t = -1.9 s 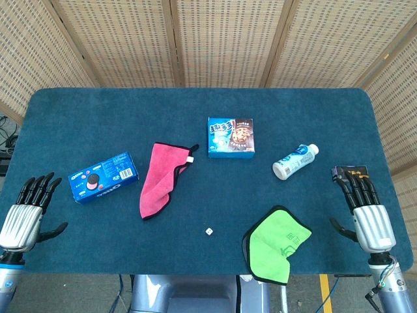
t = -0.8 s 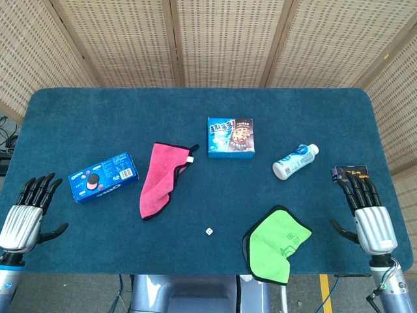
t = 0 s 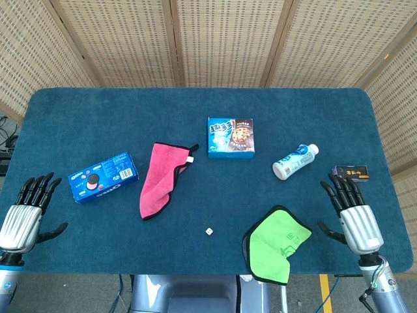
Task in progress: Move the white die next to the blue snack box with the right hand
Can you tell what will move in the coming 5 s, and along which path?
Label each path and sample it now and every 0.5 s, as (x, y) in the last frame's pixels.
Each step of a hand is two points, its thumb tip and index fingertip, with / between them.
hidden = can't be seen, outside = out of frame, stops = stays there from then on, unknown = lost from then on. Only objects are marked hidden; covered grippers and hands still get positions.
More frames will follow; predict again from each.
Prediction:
left robot hand: (66, 224)/(61, 179) (67, 224)/(61, 179) (68, 224)/(62, 179) (68, 225)/(63, 180) (68, 224)/(63, 179) (70, 225)/(65, 180) (70, 226)/(66, 181) (70, 226)/(66, 181) stops
right robot hand: (319, 222)/(321, 182) (279, 203)/(273, 162) (251, 194)/(239, 156) (223, 214)/(207, 178) (209, 230)/(192, 203) (206, 240)/(193, 219) (205, 241)/(194, 223) (205, 241)/(194, 224) (203, 239)/(193, 223) (203, 239)/(195, 224) (205, 239)/(198, 225)

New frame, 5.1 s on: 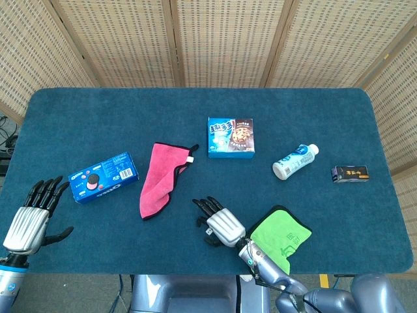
white die: (209, 231) (209, 231) (209, 231) (209, 231) (209, 231) (209, 230) (210, 228) (216, 212) (227, 188) (245, 175) (240, 185)
right robot hand: (205, 239)/(199, 226) (209, 237)/(203, 225) (209, 238)/(203, 226) (210, 236)/(206, 228) (210, 235)/(207, 227) (211, 234)/(207, 227) (211, 232)/(207, 225) (217, 216)/(213, 209) (229, 193)/(225, 185) (245, 179)/(243, 171) (246, 181)/(240, 165)

